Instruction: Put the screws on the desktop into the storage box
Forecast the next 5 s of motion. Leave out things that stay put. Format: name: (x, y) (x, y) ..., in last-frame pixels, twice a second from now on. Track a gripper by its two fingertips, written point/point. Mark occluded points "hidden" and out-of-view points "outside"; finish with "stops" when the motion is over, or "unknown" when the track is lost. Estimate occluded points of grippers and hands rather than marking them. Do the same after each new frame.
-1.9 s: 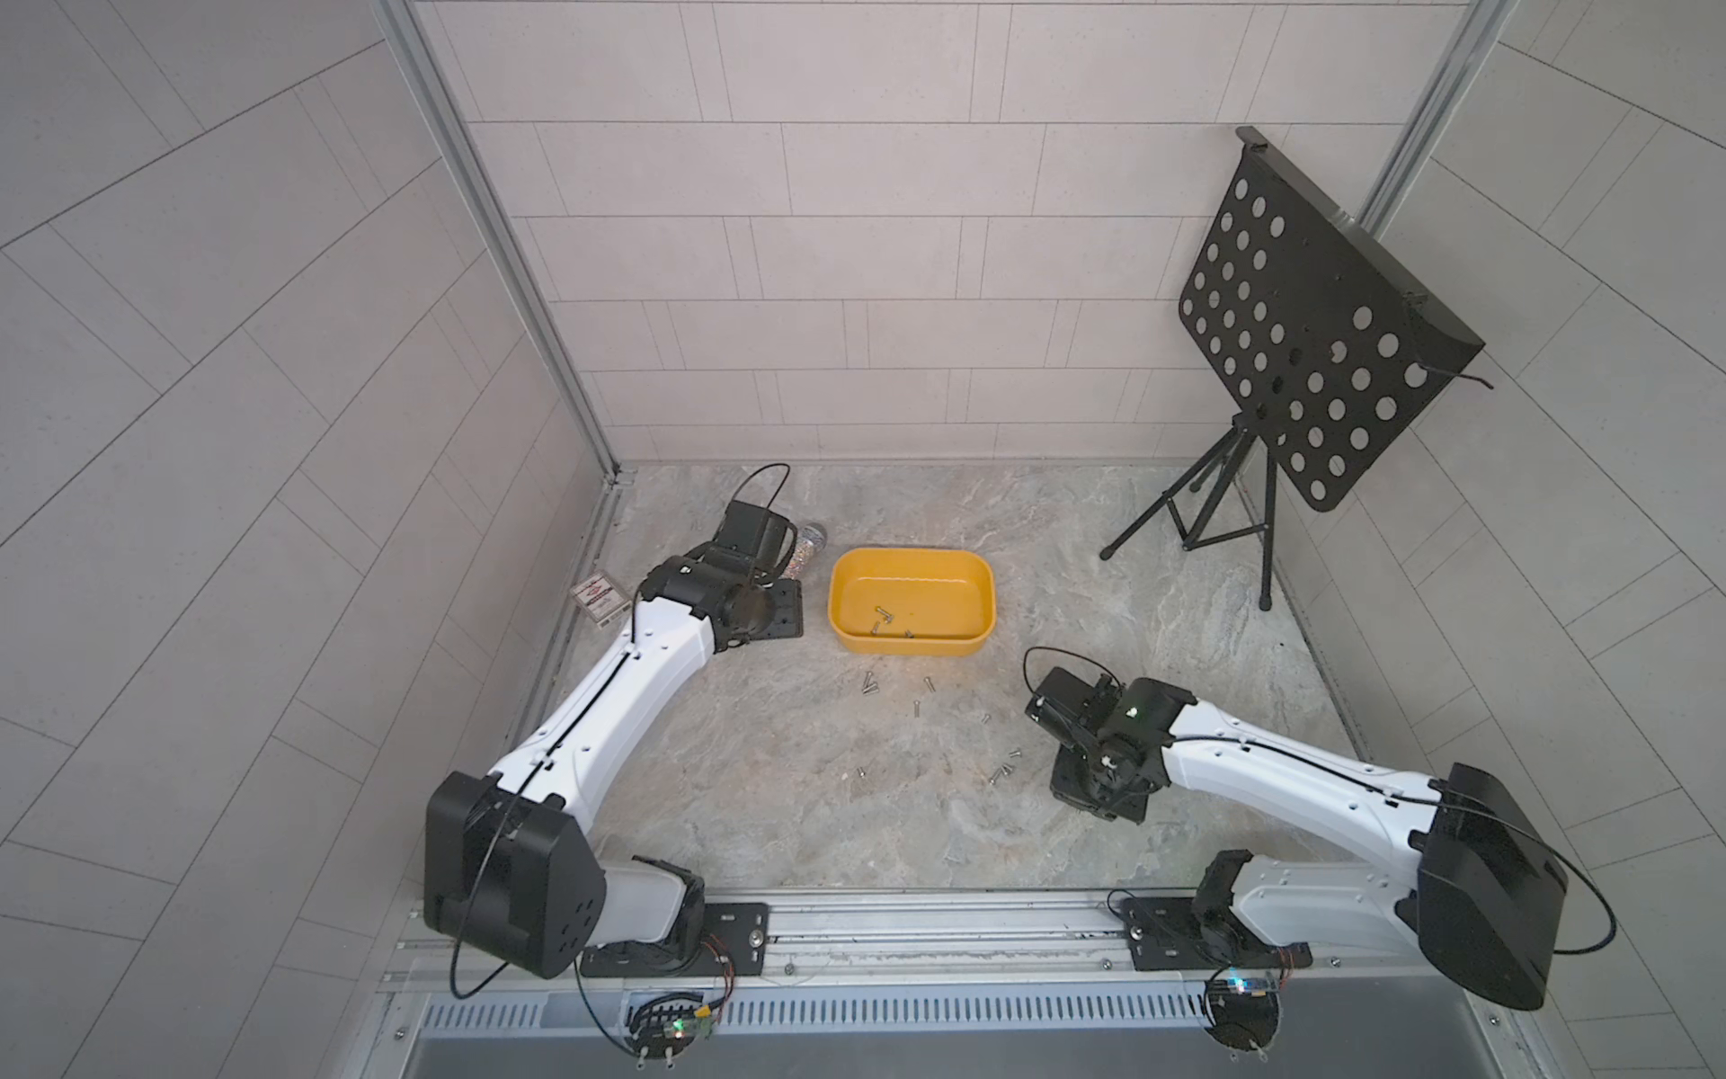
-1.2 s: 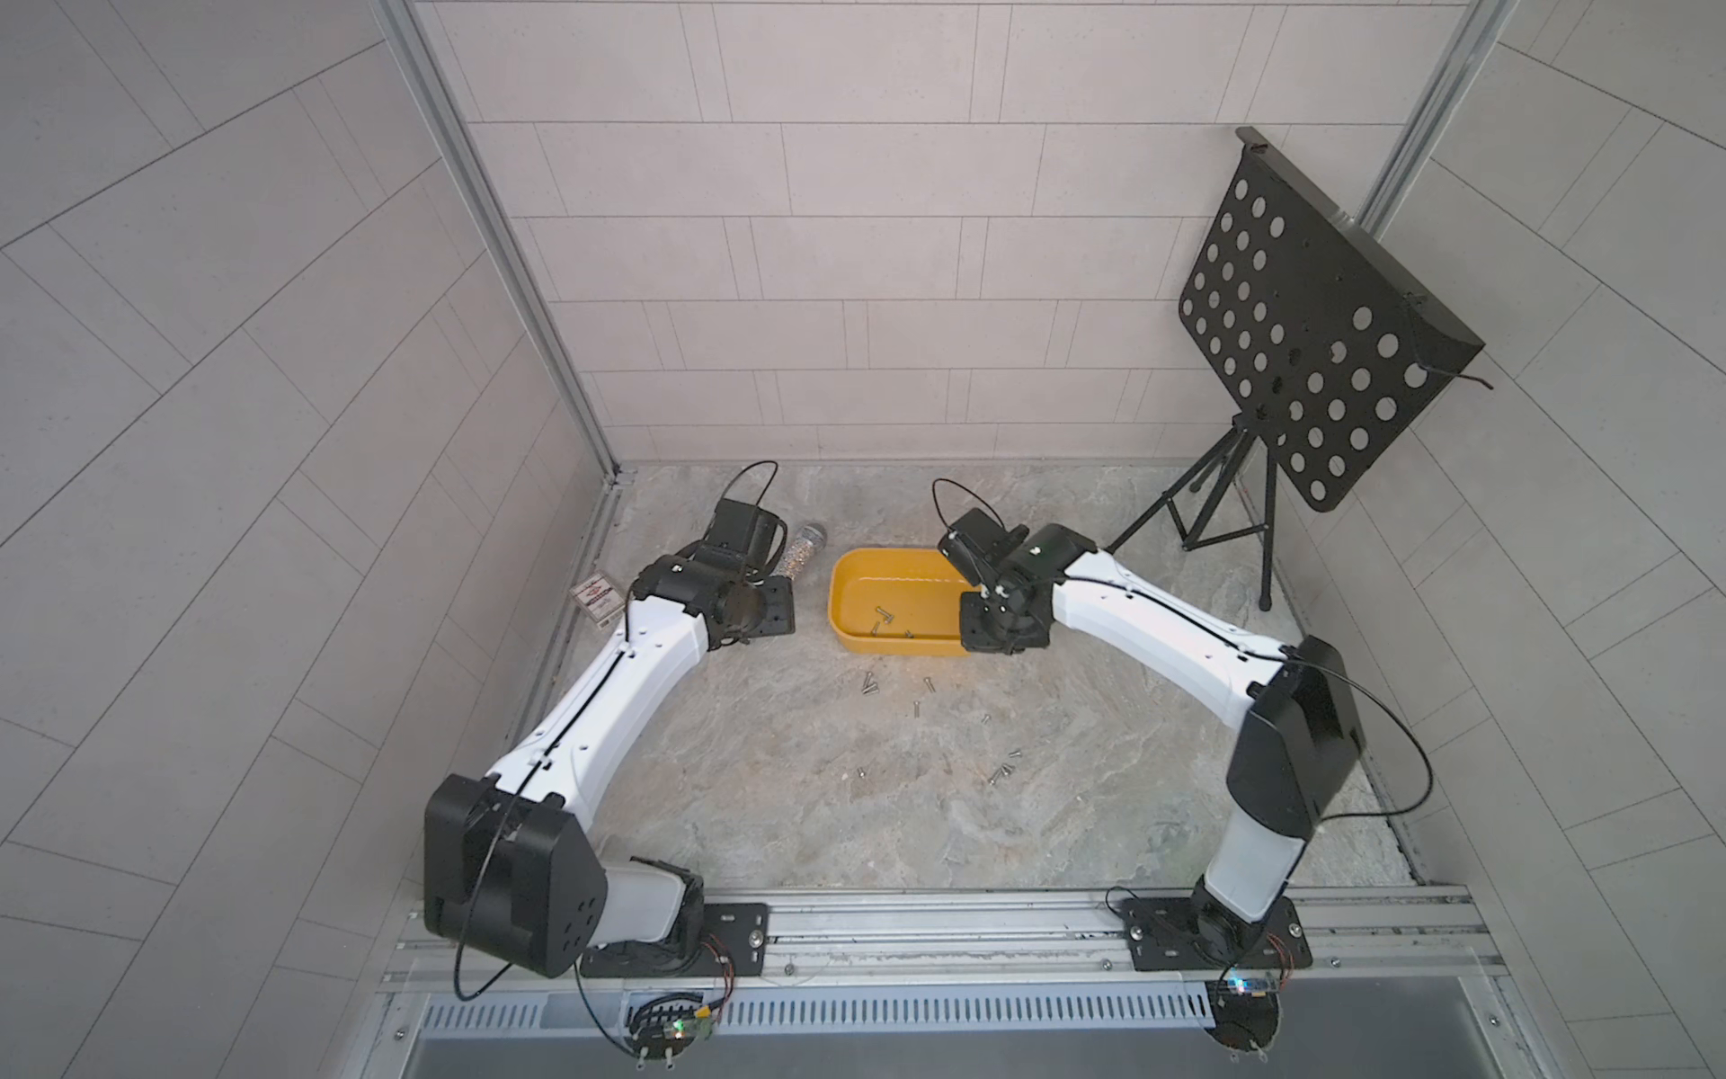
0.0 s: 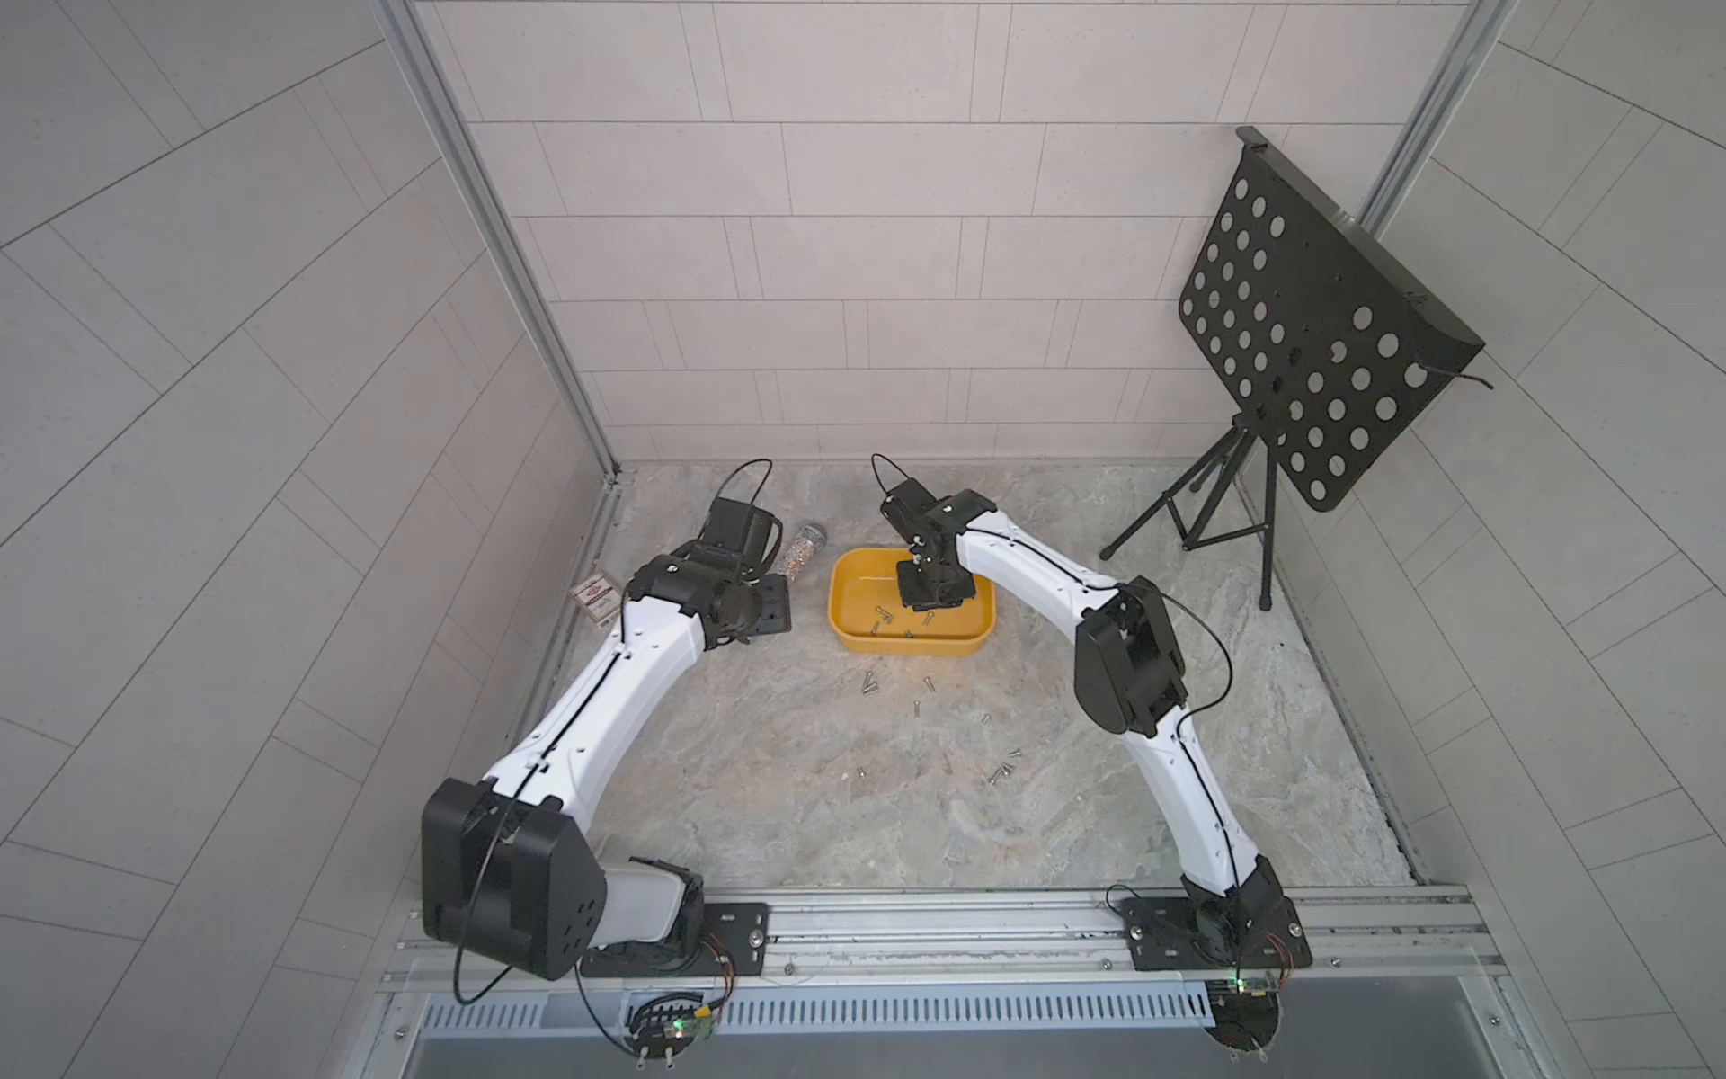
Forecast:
left gripper: (752, 620)/(769, 620) (752, 626)/(769, 626) (769, 691)/(785, 691) (828, 739)/(844, 739) (837, 757)/(853, 757) (847, 767)/(864, 767) (852, 771)/(863, 771) (854, 771)/(861, 771) (858, 754)/(864, 754) (875, 674)/(880, 674) (883, 627)/(890, 627)
right gripper: (922, 604)/(936, 602) (949, 599)/(963, 599) (1014, 599)/(1027, 602) (1044, 599)/(1057, 604) stops

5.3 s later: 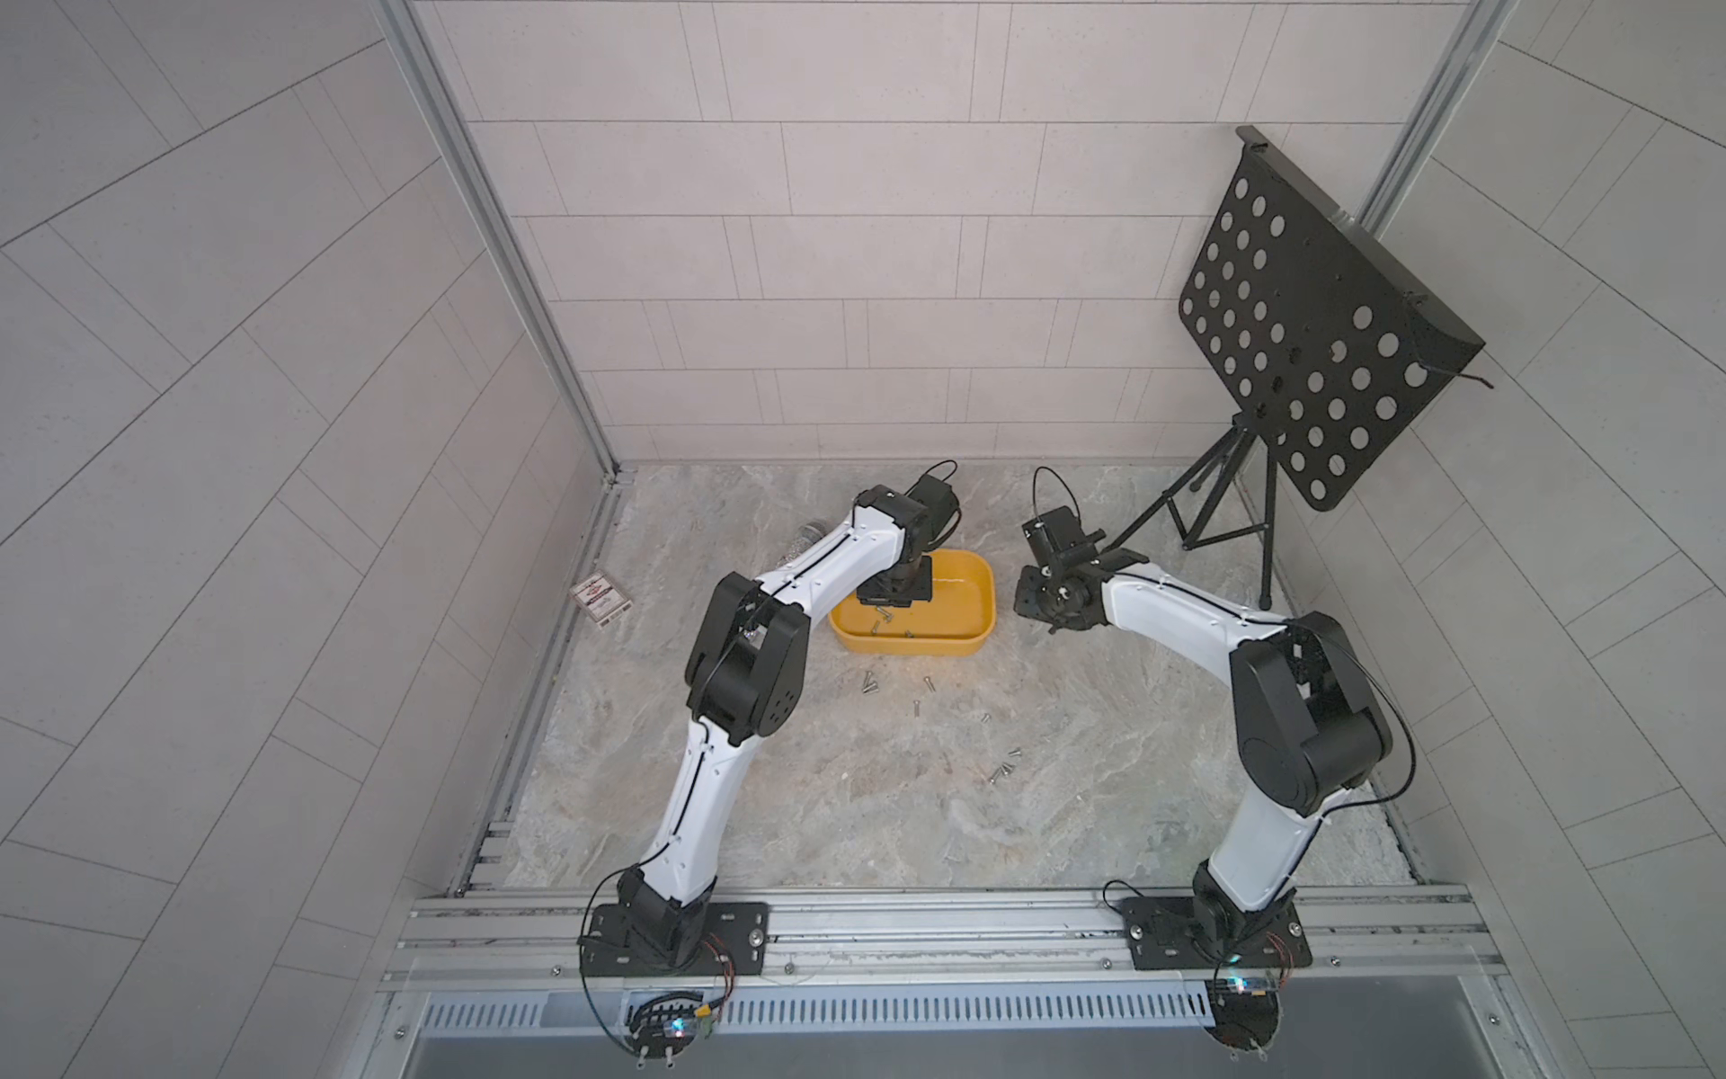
left gripper: (887, 599)/(895, 599) (879, 596)/(893, 596) (814, 588)/(828, 588) (769, 612)/(782, 612) stops
right gripper: (1036, 610)/(1049, 615) (1036, 612)/(1049, 618) (1033, 658)/(1046, 664) (1038, 718)/(1052, 723) (1031, 732)/(1043, 737) (1023, 746)/(1034, 752) (1017, 757)/(1028, 762) (1020, 749)/(1029, 753) (1022, 742)/(1030, 745) (1025, 719)/(1037, 723) (1022, 711)/(1034, 715)

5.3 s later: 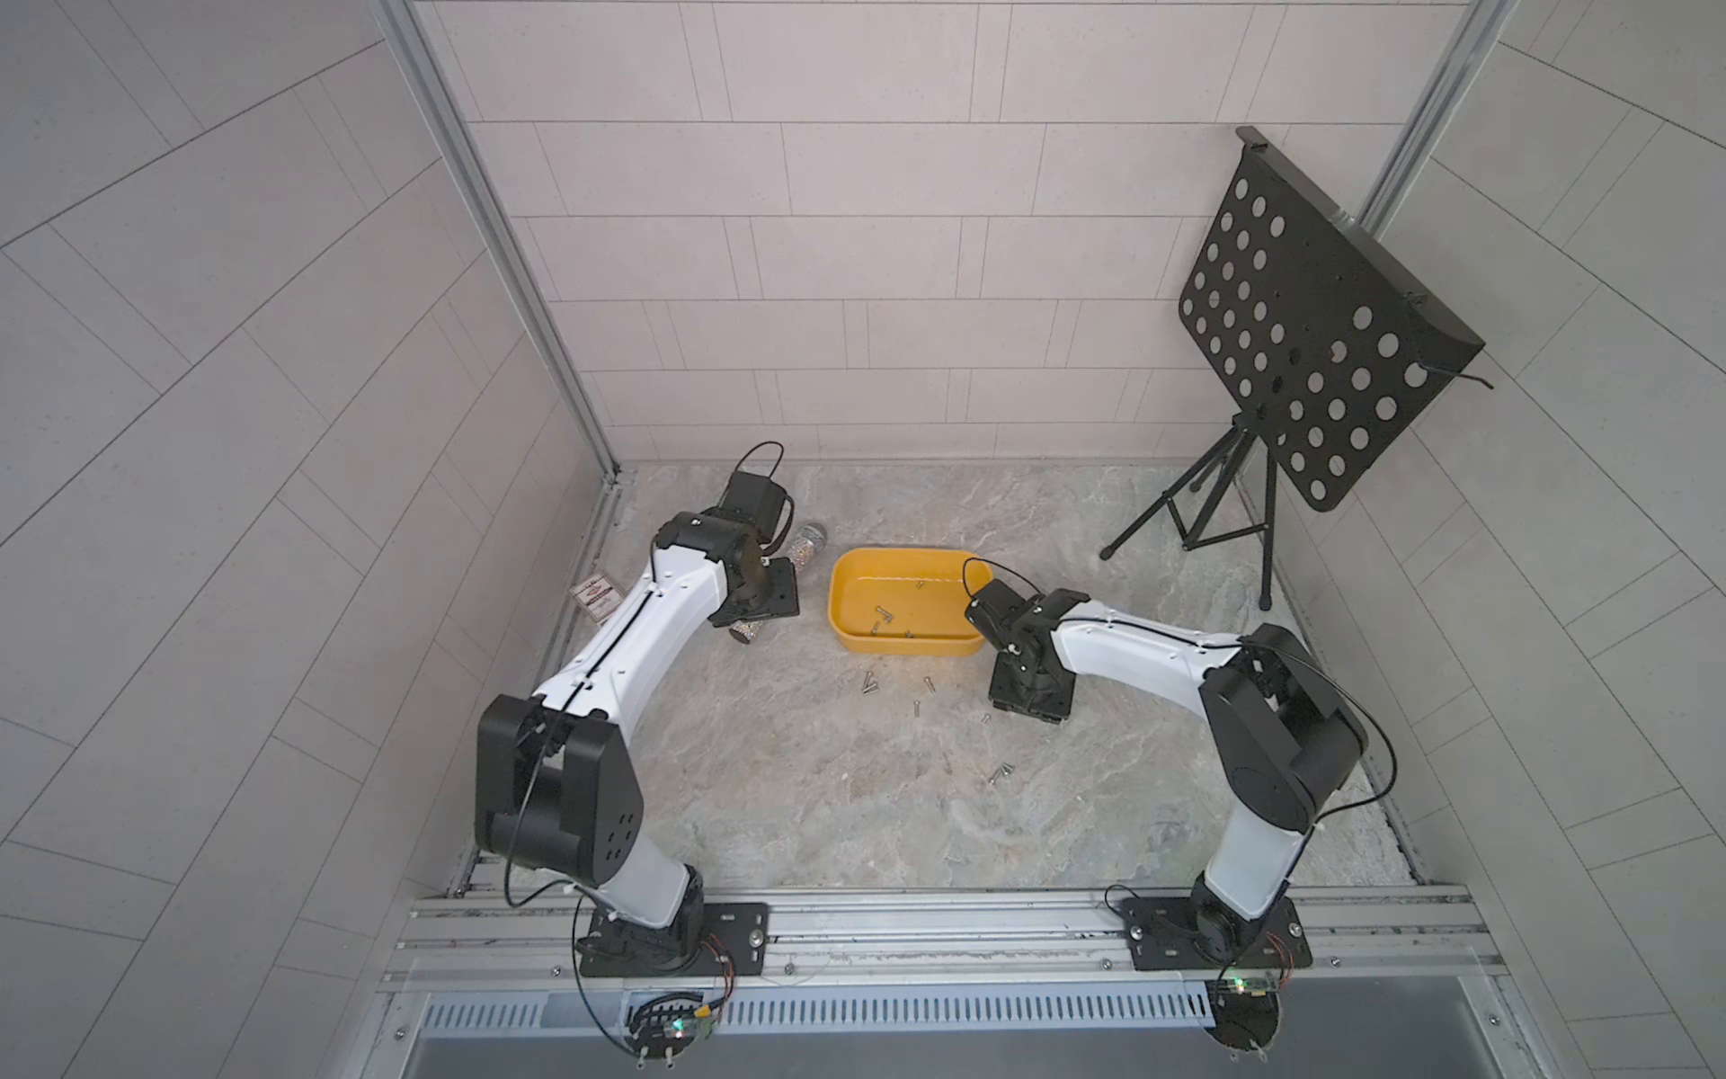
left gripper: (760, 610)/(774, 610) (760, 610)/(774, 610) (760, 610)/(774, 610) (760, 610)/(774, 610) (760, 610)/(774, 610) (760, 609)/(774, 609) (758, 607)/(772, 607) (756, 607)/(769, 607) (794, 634)/(808, 634) (844, 668)/(857, 668) (893, 701)/(906, 701)
right gripper: (1019, 707)/(1033, 709) (1017, 698)/(1028, 700) (1017, 696)/(1023, 699) (1018, 695)/(1024, 698) (1024, 682)/(1030, 685) (1011, 643)/(1017, 646) (957, 608)/(967, 611) (981, 621)/(994, 624) (1018, 634)/(1031, 638) (1054, 643)/(1066, 649) (1089, 653)/(1100, 661)

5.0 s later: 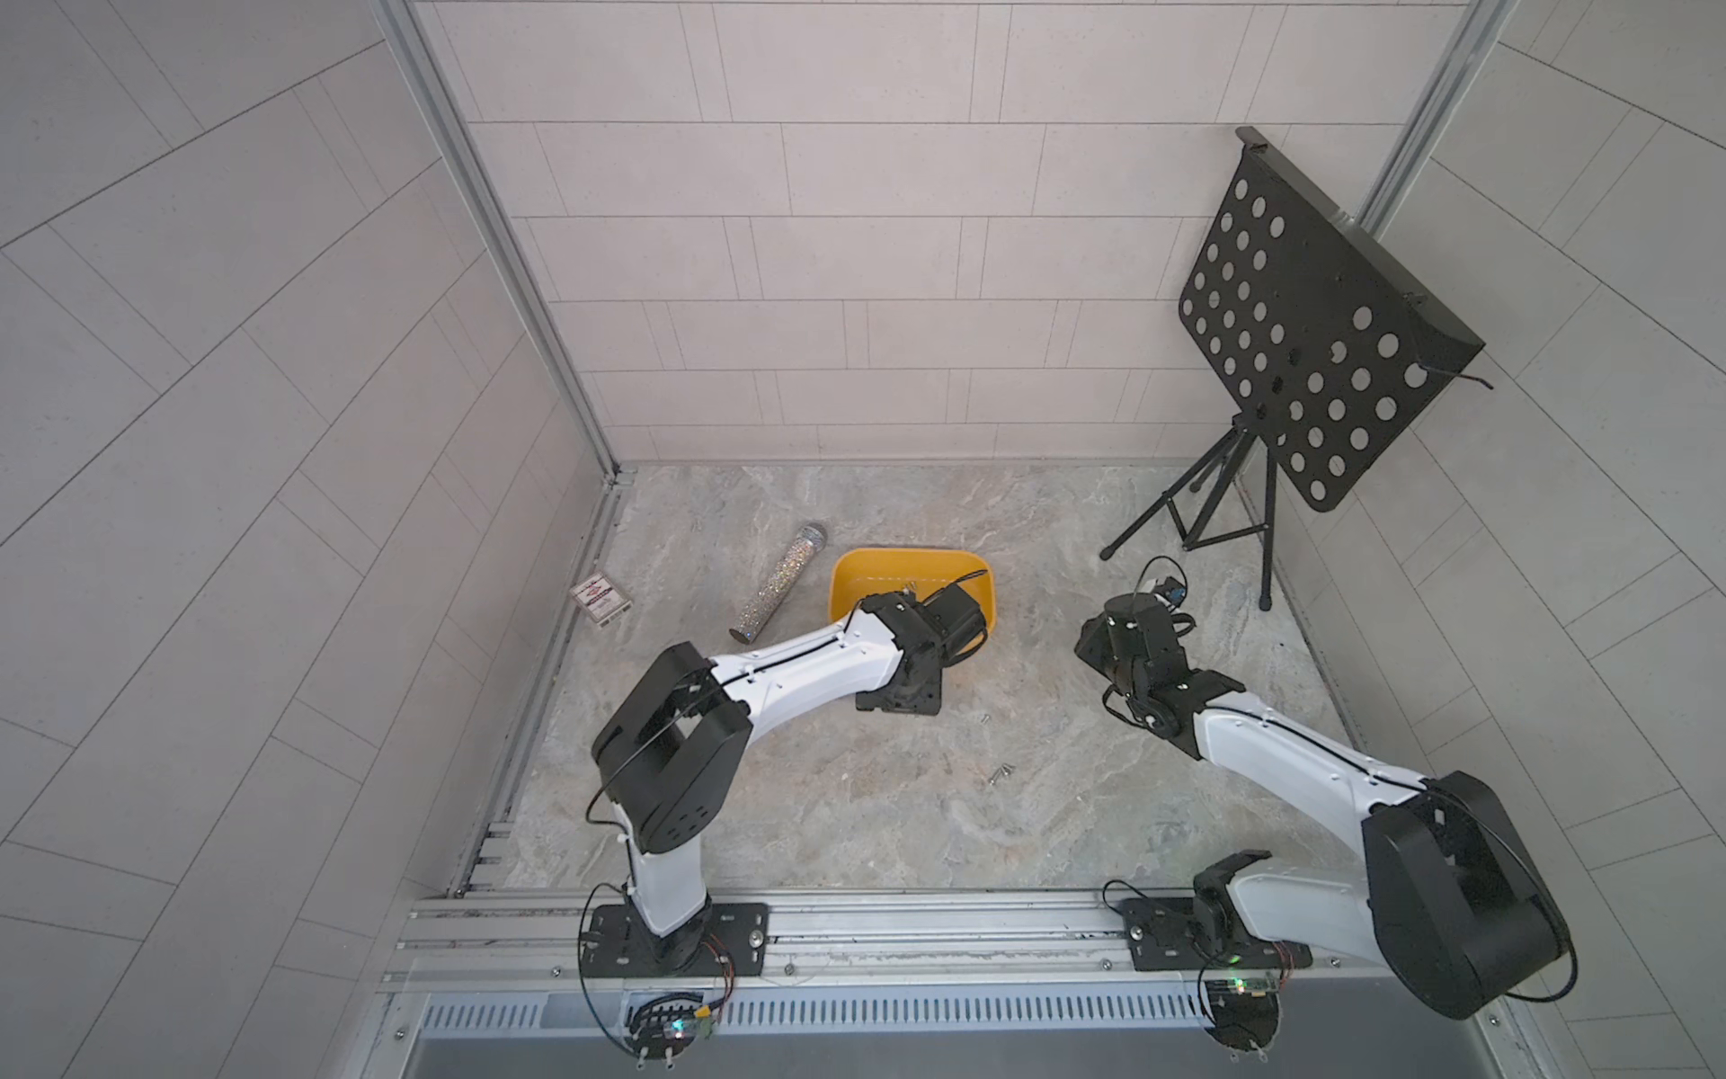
left gripper: (893, 701)/(906, 701) (905, 704)/(918, 706) (914, 707)/(927, 710) (914, 709)/(925, 712) (914, 712)/(920, 712) (914, 712)/(920, 712) (897, 682)/(902, 682) (906, 601)/(912, 601) (903, 638)/(913, 639) (914, 685)/(928, 688) (925, 685)/(938, 688)

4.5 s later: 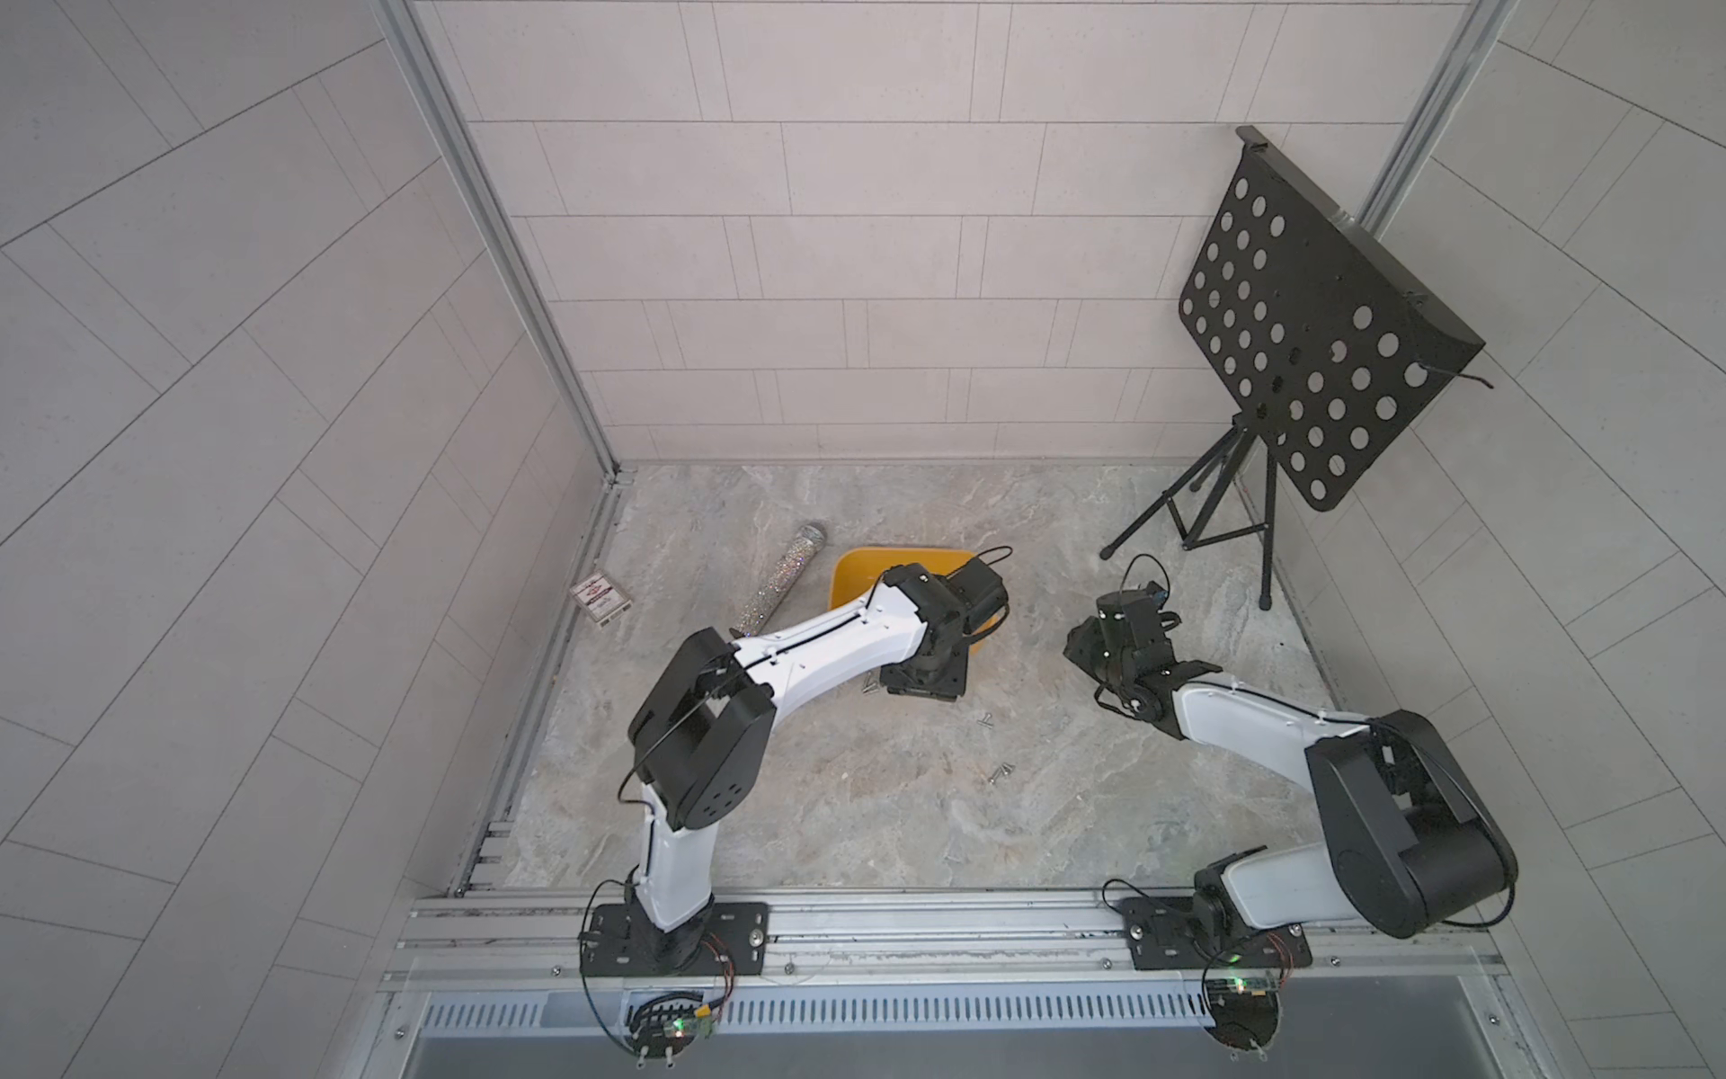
left gripper: (914, 685)/(928, 688) (925, 685)/(938, 688) (926, 687)/(937, 688) (928, 684)/(935, 684) (926, 684)/(932, 684) (915, 693)/(921, 693) (909, 673)/(914, 673) (902, 635)/(908, 635) (887, 613)/(895, 613) (866, 614)/(879, 614) (825, 611)/(839, 611)

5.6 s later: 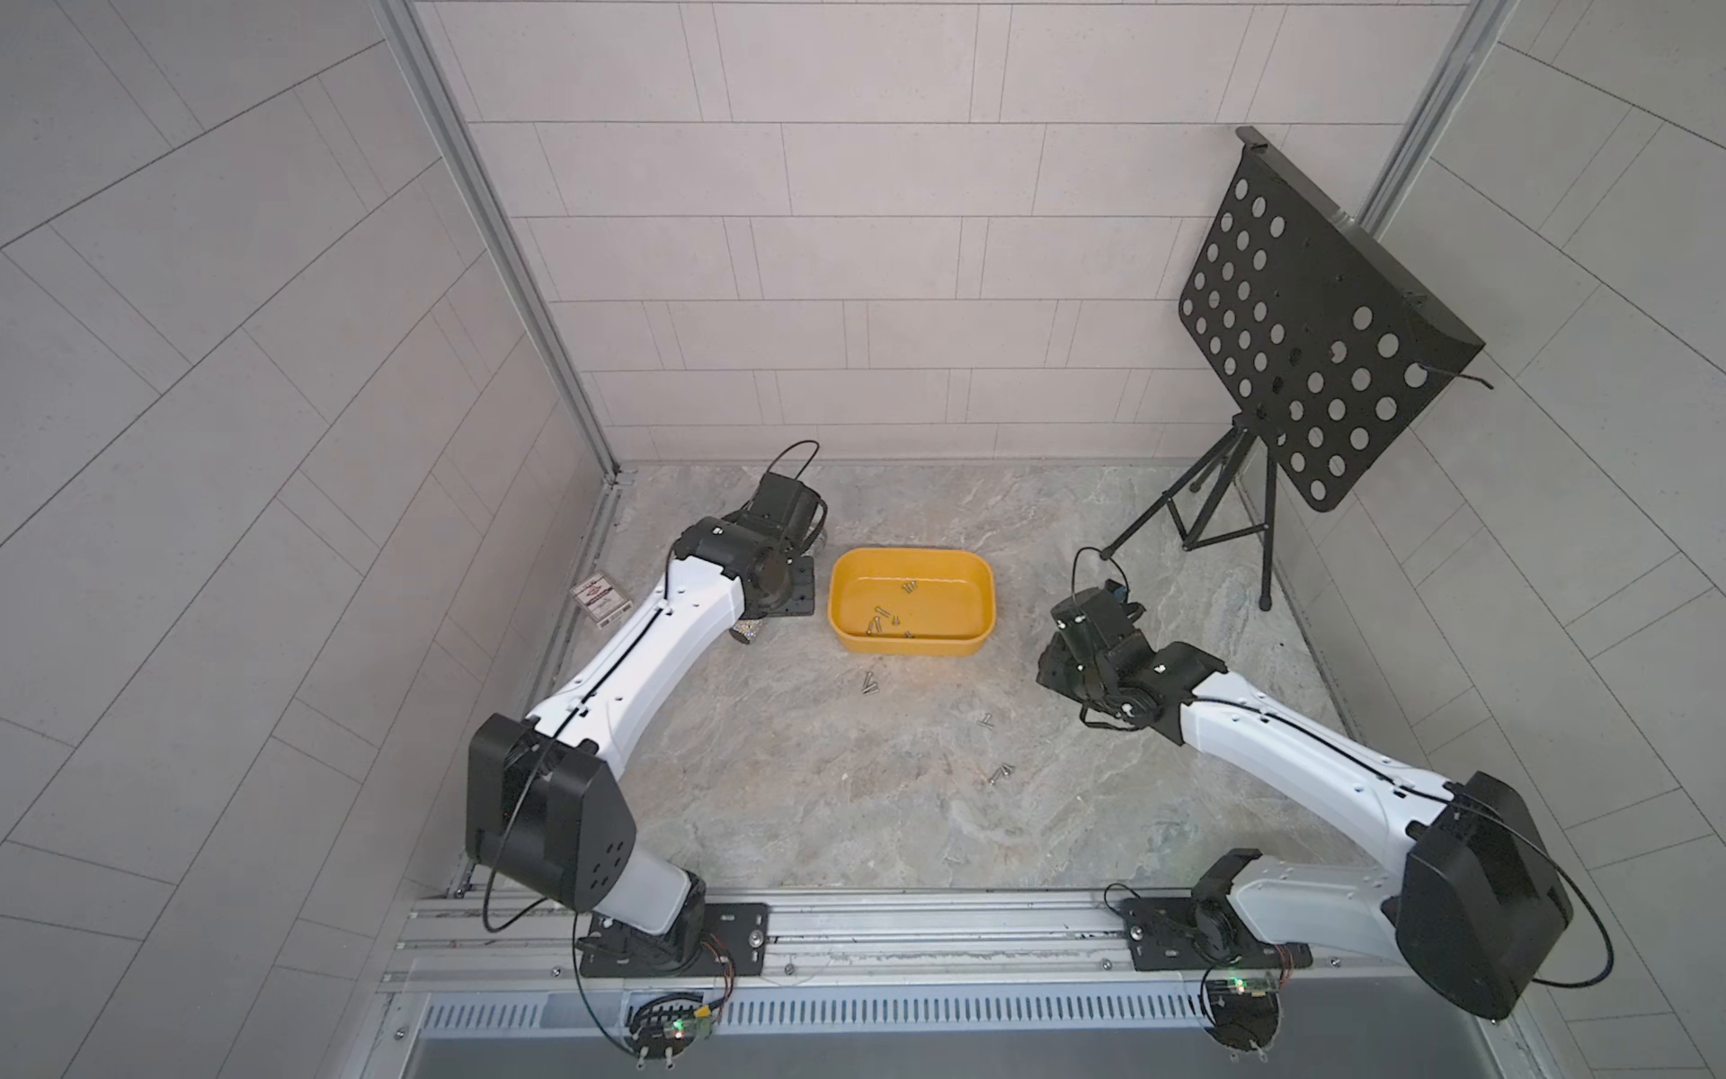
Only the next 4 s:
right gripper: (1057, 677)/(1068, 685) (1050, 719)/(1062, 725) (1033, 758)/(1046, 761) (1017, 763)/(1030, 766) (1011, 769)/(1022, 769) (1011, 766)/(1019, 766) stops

